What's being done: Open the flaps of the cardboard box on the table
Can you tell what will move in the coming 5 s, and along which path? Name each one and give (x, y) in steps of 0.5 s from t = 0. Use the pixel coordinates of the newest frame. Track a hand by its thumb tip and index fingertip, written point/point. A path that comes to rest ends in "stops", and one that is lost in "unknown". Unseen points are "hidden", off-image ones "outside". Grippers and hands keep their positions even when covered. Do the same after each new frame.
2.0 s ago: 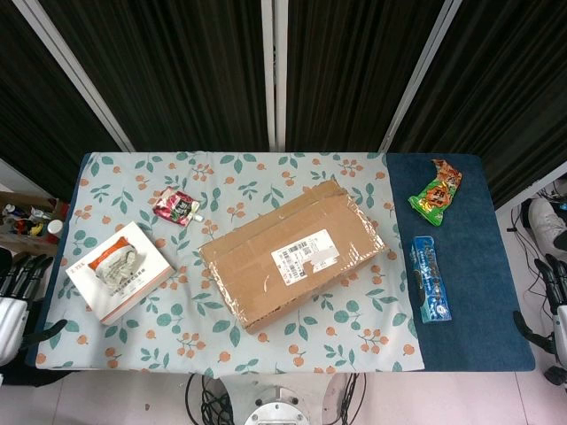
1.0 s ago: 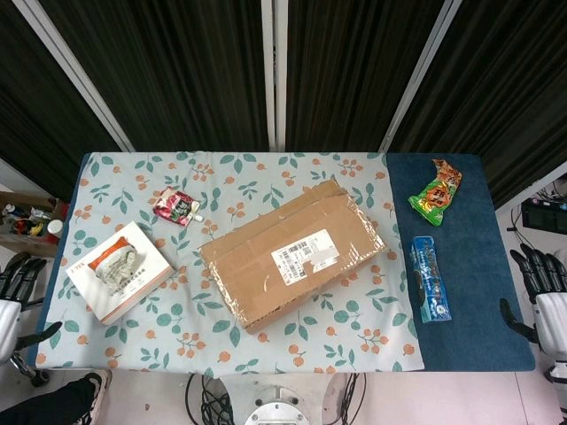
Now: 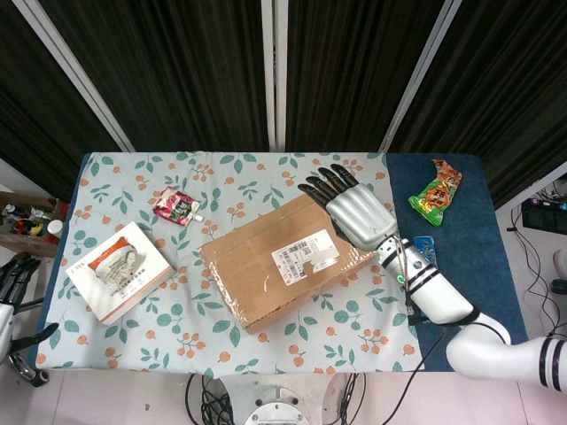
brown cardboard box: (293, 256) (294, 256) (295, 257) (297, 258) (298, 263) (305, 279) (296, 266) stops
left robot hand: (58, 324)/(40, 260) (51, 323)/(33, 257) (46, 322)/(29, 255) (49, 321)/(31, 255) (58, 321)/(40, 257) (62, 320)/(47, 257) (64, 322)/(48, 259) (61, 322)/(45, 260) (59, 322)/(43, 259) (52, 323)/(35, 258) (48, 323)/(31, 256)
right robot hand: (334, 221)/(299, 186) (308, 227)/(280, 197) (312, 227)/(296, 216) (338, 233)/(317, 218) (389, 271)/(359, 255) (411, 286)/(375, 251) (367, 271)/(339, 212) (342, 266)/(312, 211) (340, 269)/(310, 215) (332, 262)/(301, 208) (322, 229)/(289, 170)

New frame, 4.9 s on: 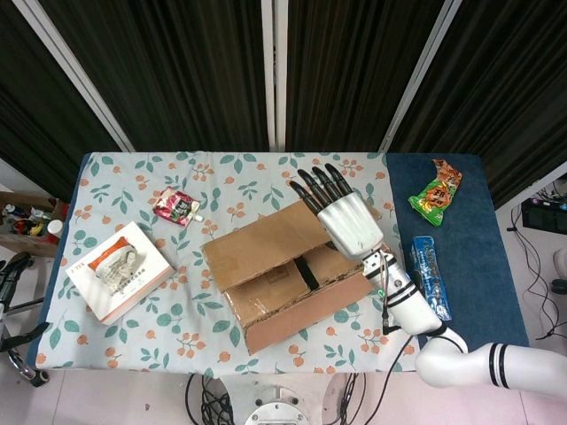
left robot hand: (49, 323)/(32, 257) (44, 323)/(28, 255) (51, 313)/(36, 247) (88, 288)/(81, 222) (176, 255)/(190, 189) (263, 253)/(293, 195) (297, 257)/(334, 211) (301, 259)/(340, 223) (305, 263)/(348, 232) (313, 262)/(358, 227) (321, 247)/(363, 204)
right robot hand: (325, 242)/(291, 182) (310, 181)/(284, 121) (337, 170)/(325, 110) (405, 196)/(417, 137) (507, 269)/(542, 212) (535, 296)/(565, 244) (545, 304)/(565, 253) stops

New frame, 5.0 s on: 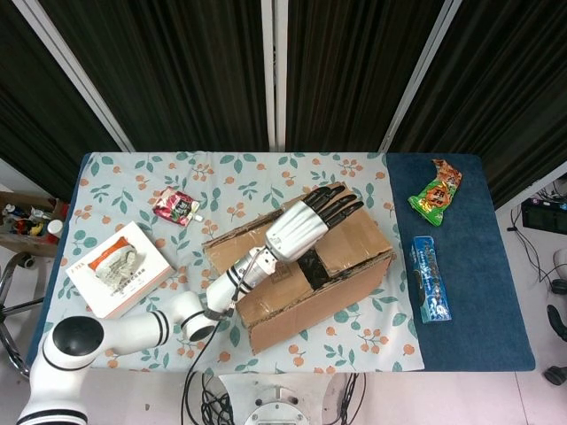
left robot hand: (321, 247)/(363, 204) (343, 216)/(384, 163) (411, 217)/(462, 169) (412, 210)/(457, 162) (382, 200)/(423, 151) (329, 239)/(365, 195) (305, 284)/(324, 242) (305, 284)/(311, 256) (304, 274)/(296, 259) (304, 271)/(290, 257) (281, 264)/(266, 248)
right robot hand: (549, 305)/(565, 255) (562, 306)/(565, 257) outside outside outside (545, 306)/(565, 255) (537, 304)/(565, 251) (537, 301)/(565, 248) (536, 300)/(565, 247) stops

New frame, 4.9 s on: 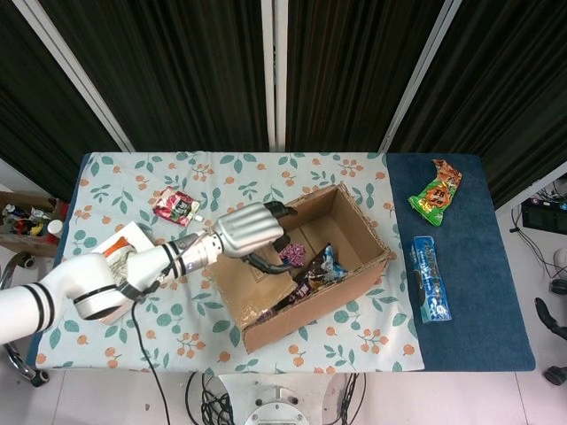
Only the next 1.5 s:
brown cardboard box: (296, 266) (295, 266) (277, 273) (289, 268)
left robot hand: (291, 267)/(277, 249) (239, 253)/(220, 244) (161, 255)/(142, 253) (79, 291)/(57, 242)
right robot hand: (538, 298)/(565, 245) (516, 295)/(559, 241) (500, 298)/(540, 243) (512, 311)/(538, 257)

